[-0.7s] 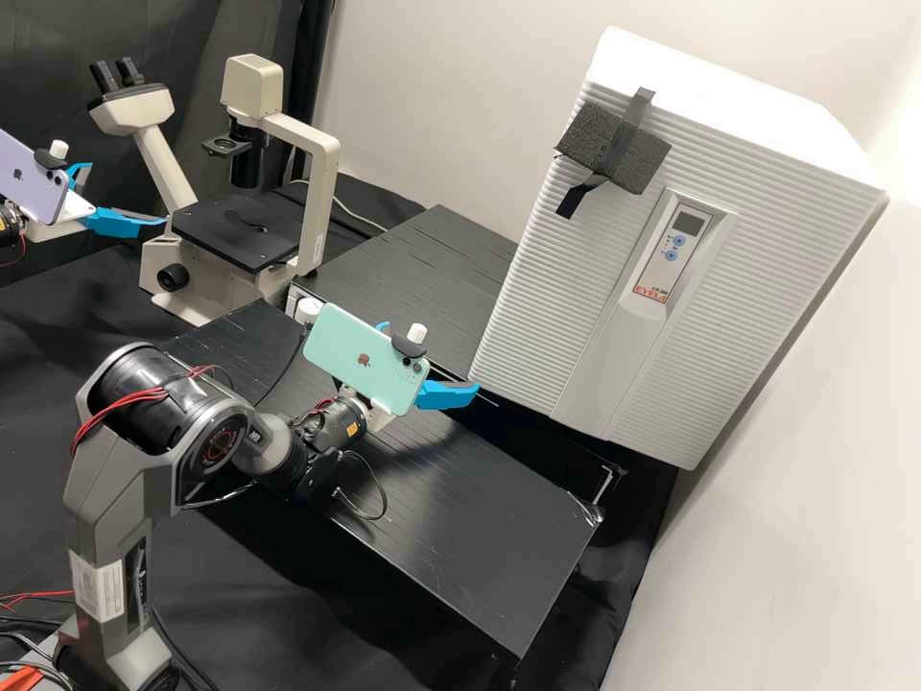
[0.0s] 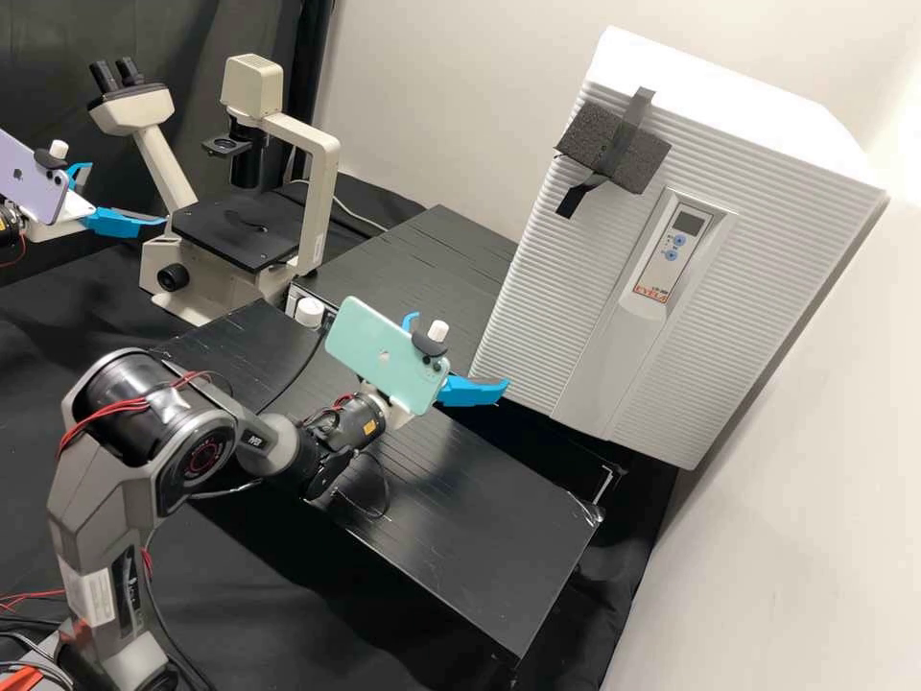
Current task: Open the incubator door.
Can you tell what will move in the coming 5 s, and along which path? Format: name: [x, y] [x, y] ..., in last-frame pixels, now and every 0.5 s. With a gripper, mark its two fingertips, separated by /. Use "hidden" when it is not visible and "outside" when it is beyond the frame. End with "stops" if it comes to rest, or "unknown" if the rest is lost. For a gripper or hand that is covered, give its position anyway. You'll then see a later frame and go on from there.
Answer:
white ribbed incubator door: [658, 276] [658, 276] [658, 276] [658, 276] [658, 276] [658, 276] [658, 276] [658, 277] [658, 284] [664, 295] [672, 308]
robot's right gripper: [511, 387]/[411, 312] [554, 325]/[448, 251] [588, 315]/[480, 237] [562, 281]/[523, 253] [563, 280]/[523, 253] [563, 282]/[523, 256] [563, 282]/[523, 256] [561, 281]/[521, 256] [561, 294]/[519, 270] [555, 323]/[515, 291] [578, 375]/[480, 249]

